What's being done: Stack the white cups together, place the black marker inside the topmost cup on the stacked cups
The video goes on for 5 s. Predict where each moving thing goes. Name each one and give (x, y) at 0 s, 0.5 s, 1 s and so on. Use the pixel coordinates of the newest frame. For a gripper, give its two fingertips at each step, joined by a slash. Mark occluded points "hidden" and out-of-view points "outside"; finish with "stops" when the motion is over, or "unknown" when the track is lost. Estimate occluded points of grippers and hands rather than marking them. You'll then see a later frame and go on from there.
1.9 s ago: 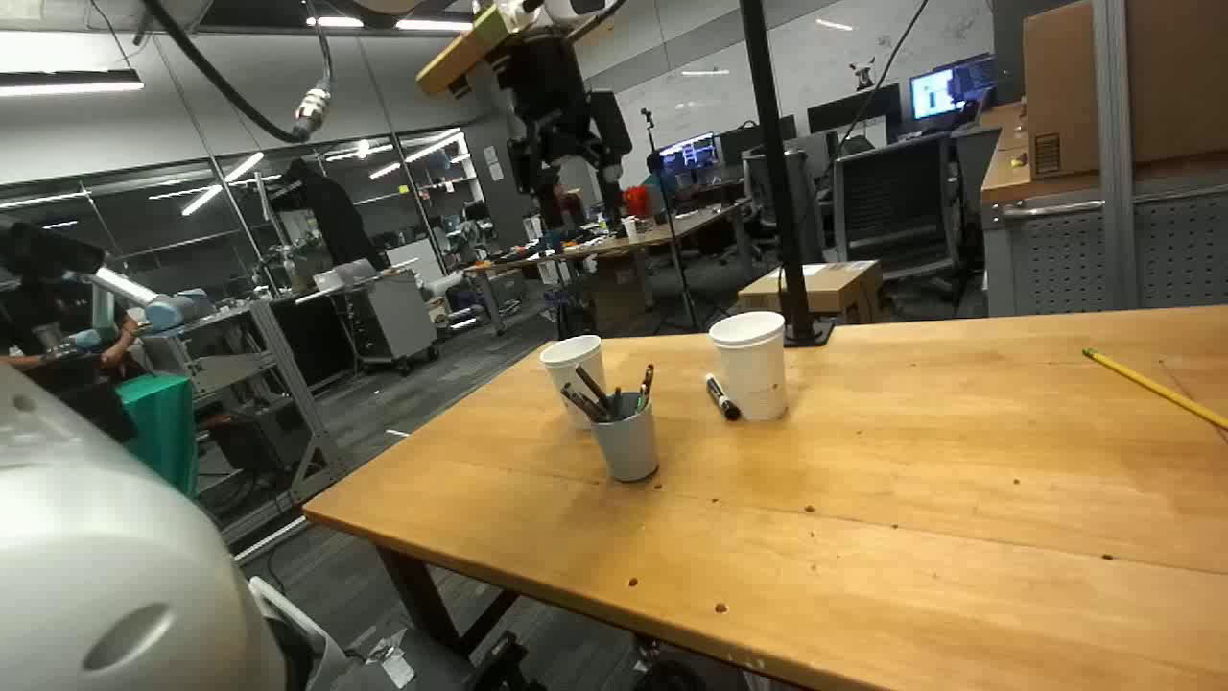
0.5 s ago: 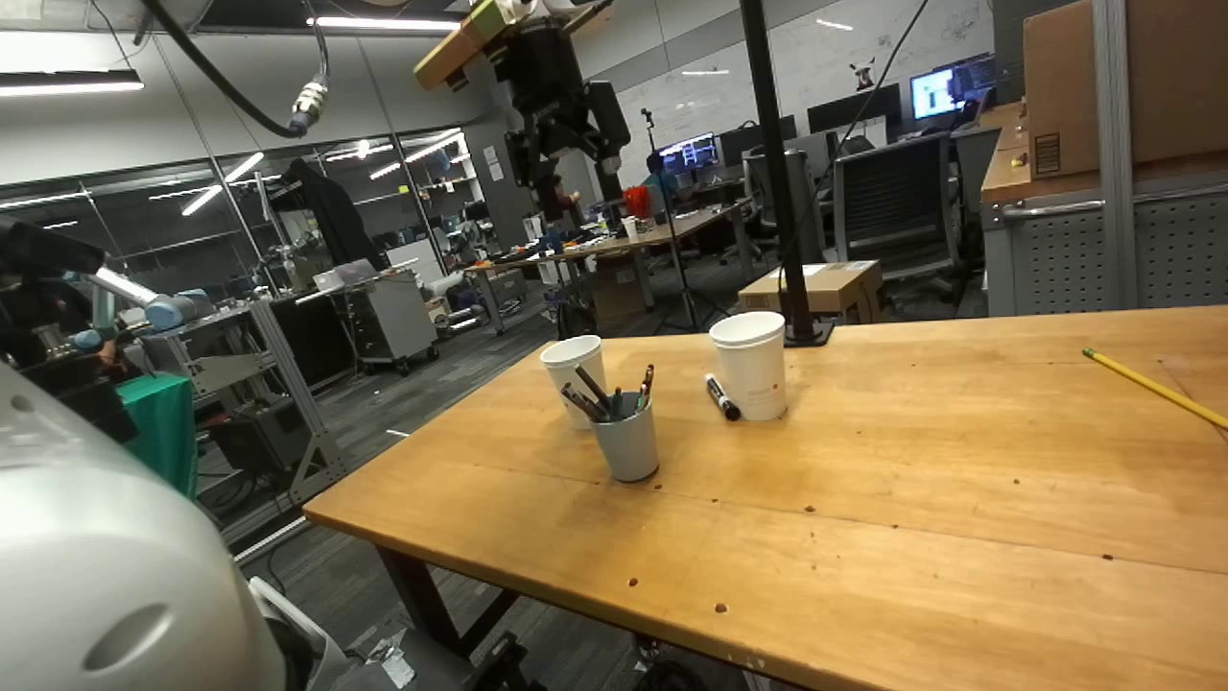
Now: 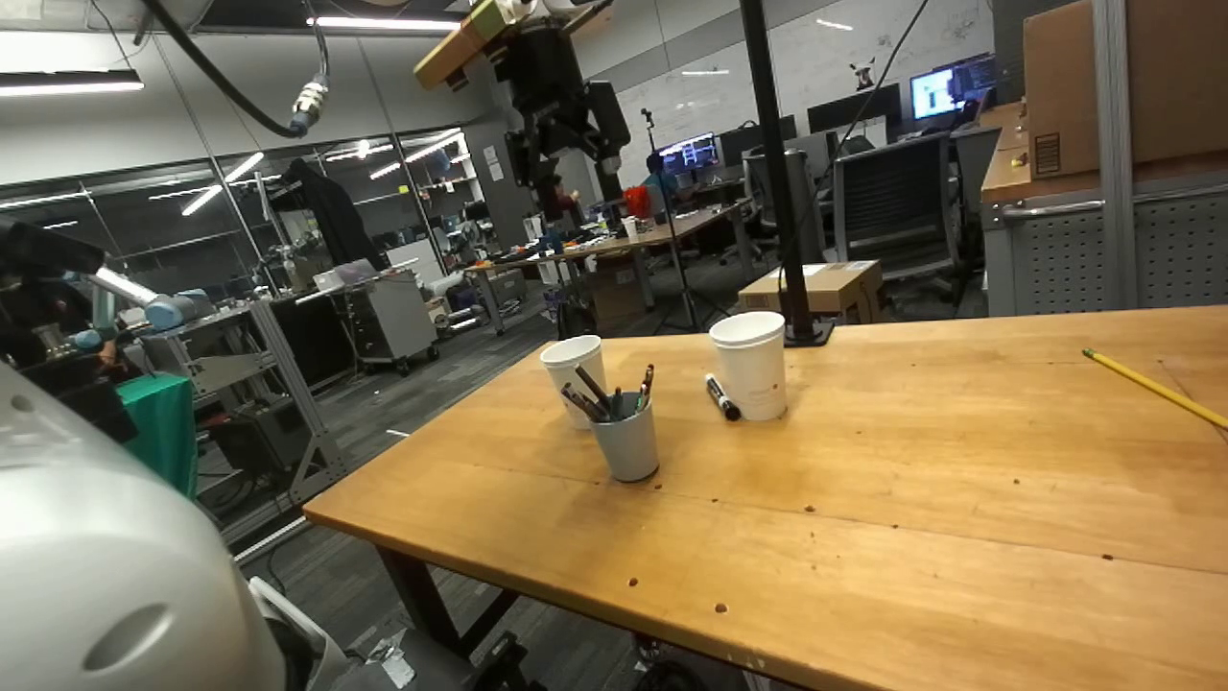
gripper: (616, 199)/(561, 219) (616, 199)/(561, 219) (620, 202)/(564, 222) (671, 212)/(607, 224) (699, 247)/(629, 251) (673, 274)/(603, 275) (690, 291)/(620, 295) (712, 302)/(643, 309) (729, 307)/(661, 317) (743, 328)/(676, 339) (754, 345)/(688, 355)

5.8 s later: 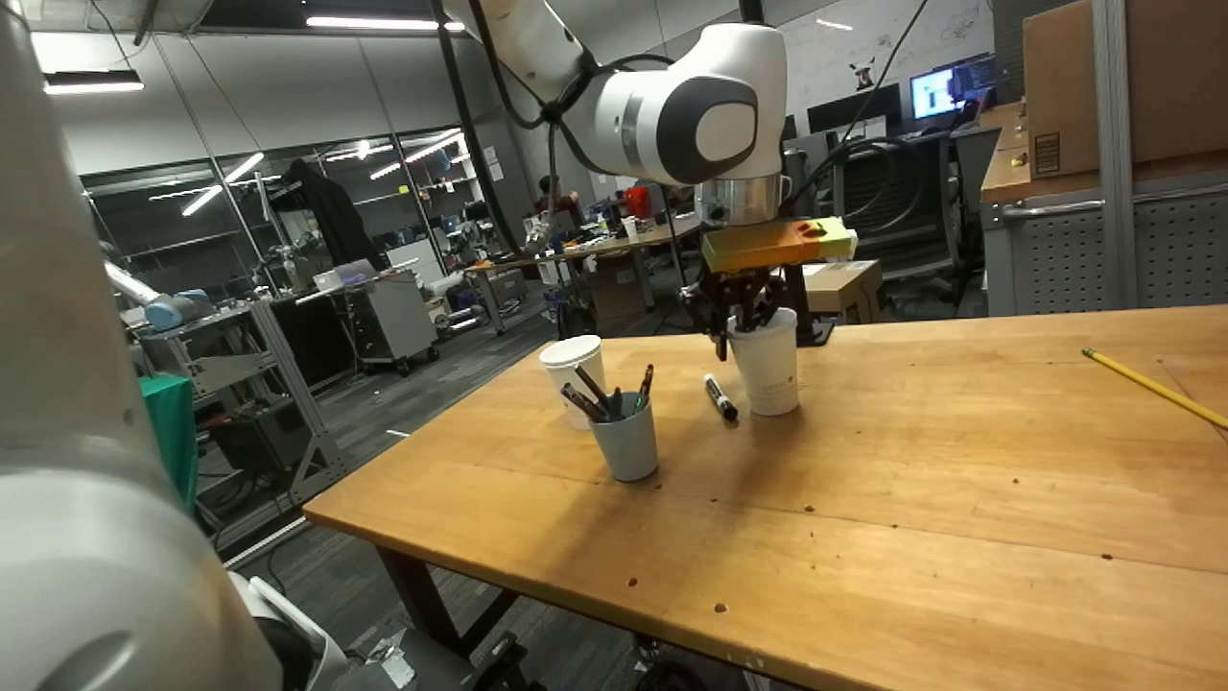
white paper cup: (766, 363) (767, 345) (756, 275) (695, 225) (616, 219) (552, 236) (512, 254) (503, 264) (513, 281) (526, 290) (549, 287)
gripper: (739, 357)/(722, 360) (738, 338)/(733, 339) (731, 270)/(726, 271) (674, 216)/(670, 218) (586, 213)/(582, 215) (522, 231)/(518, 232) (490, 245)/(486, 246) (483, 248)/(479, 249) (491, 272)/(487, 273) (501, 282)/(497, 282) (526, 277)/(522, 278)

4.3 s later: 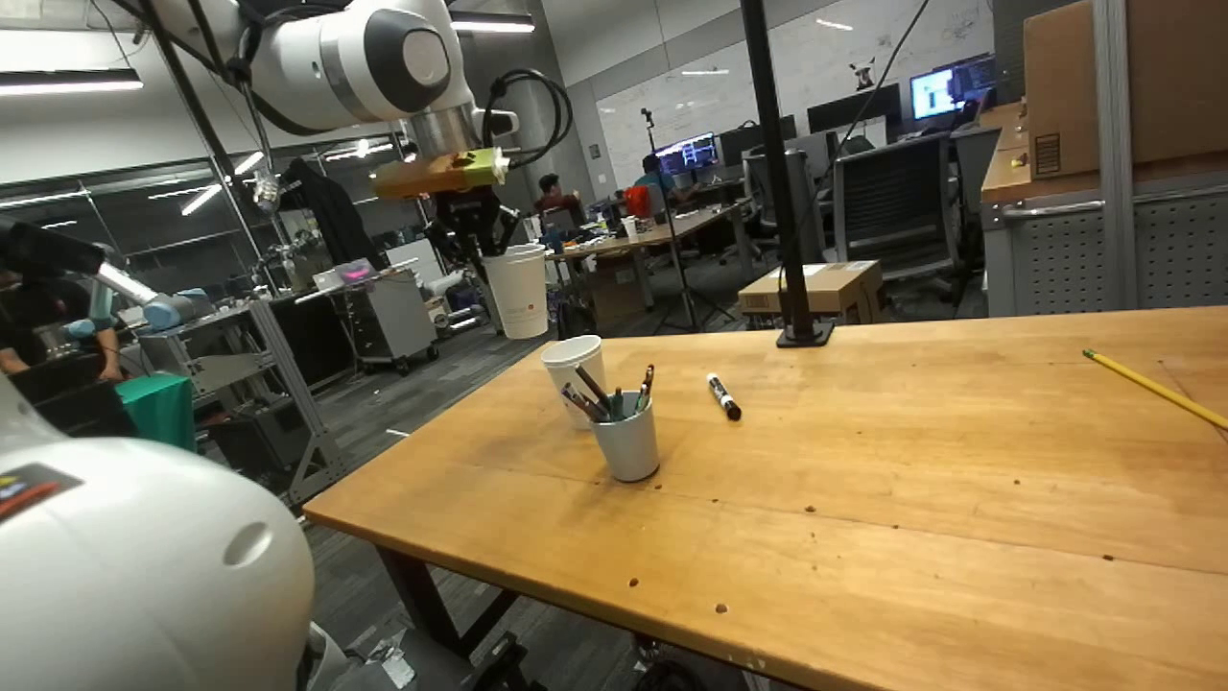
white paper cup: (518, 292) (543, 286) (558, 292) (555, 304) (547, 307) (552, 313) (570, 372) stops
gripper: (494, 282)/(490, 282) (519, 278)/(515, 279) (533, 285)/(529, 286) (529, 297)/(525, 298) (522, 299)/(518, 300) (526, 302)/(521, 303) (541, 302)/(511, 309) (555, 291)/(496, 304) (593, 284)/(533, 299) (655, 274)/(592, 288) (692, 273)/(627, 285)

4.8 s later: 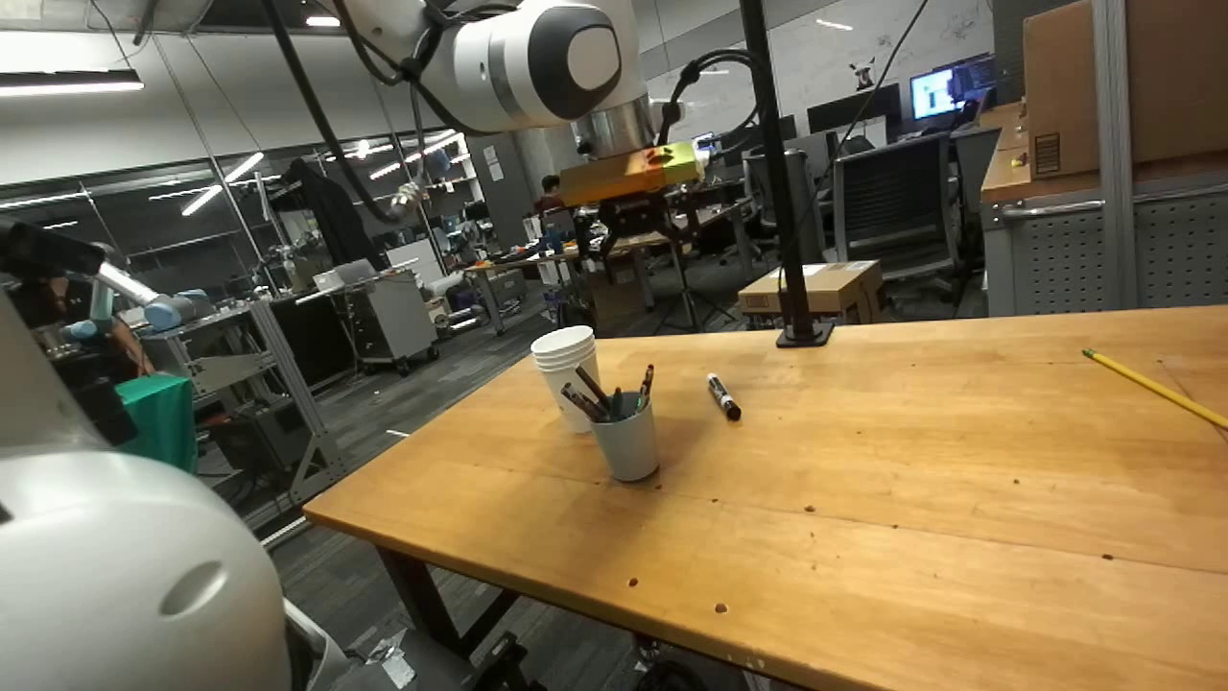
gripper: (681, 270)/(616, 284) (705, 281)/(638, 289) (715, 288)/(648, 297) (703, 306)/(637, 315) (698, 334)/(631, 343) (684, 346)/(623, 359) (704, 372)/(646, 388) (728, 383)/(671, 400) (738, 389)/(682, 406) (731, 396)/(693, 408) (723, 400)/(711, 404)

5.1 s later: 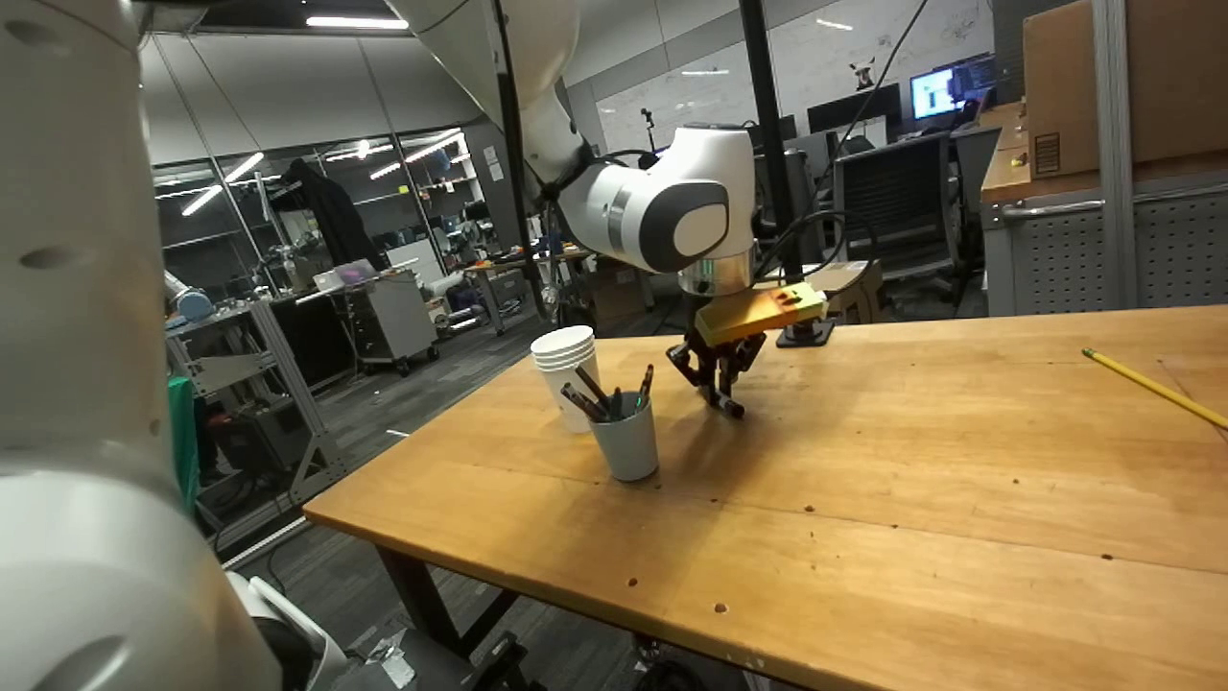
black marker: (721, 399) (718, 383) (697, 338) (650, 283) (603, 228) (581, 198) (569, 216) (577, 234) (574, 260) (566, 270) (558, 275)
gripper: (723, 400)/(711, 404) (721, 390)/(710, 394) (700, 342)/(688, 346) (665, 288)/(654, 292) (627, 229)/(615, 230) (598, 180)/(586, 179) (583, 194)/(572, 194) (588, 216)/(577, 217) (592, 236)/(581, 237) (556, 250)/(545, 252) (537, 253)/(526, 255)

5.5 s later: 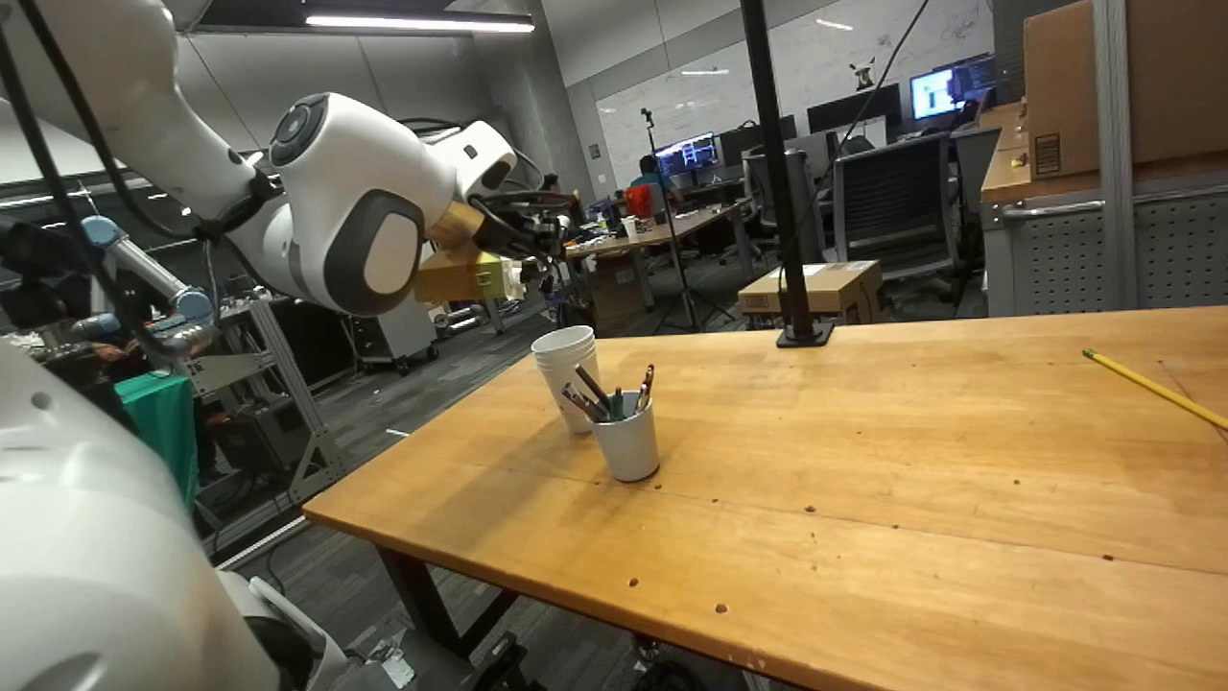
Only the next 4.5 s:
black marker: (549, 280) (548, 291) (581, 361) stops
gripper: (558, 255)/(548, 256) (556, 263)/(540, 265) (568, 260)/(523, 265) (588, 261)/(537, 267) (604, 261)/(553, 268) stops

